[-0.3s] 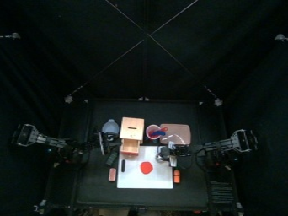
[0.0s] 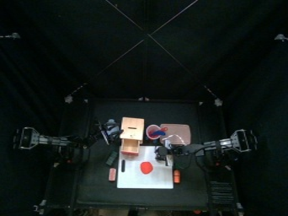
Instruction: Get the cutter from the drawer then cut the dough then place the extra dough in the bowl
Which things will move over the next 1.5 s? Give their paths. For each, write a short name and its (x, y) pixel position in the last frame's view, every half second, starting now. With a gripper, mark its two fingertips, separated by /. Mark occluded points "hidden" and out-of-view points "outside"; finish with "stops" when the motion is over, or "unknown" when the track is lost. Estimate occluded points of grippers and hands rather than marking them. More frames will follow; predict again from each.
left gripper: (123, 131)/(123, 131) (130, 111)/(130, 111) (134, 117)/(134, 117) (133, 118)/(133, 118)
right gripper: (156, 157)/(156, 157) (142, 162)/(142, 162) (129, 162)/(129, 162) (128, 156)/(128, 156)

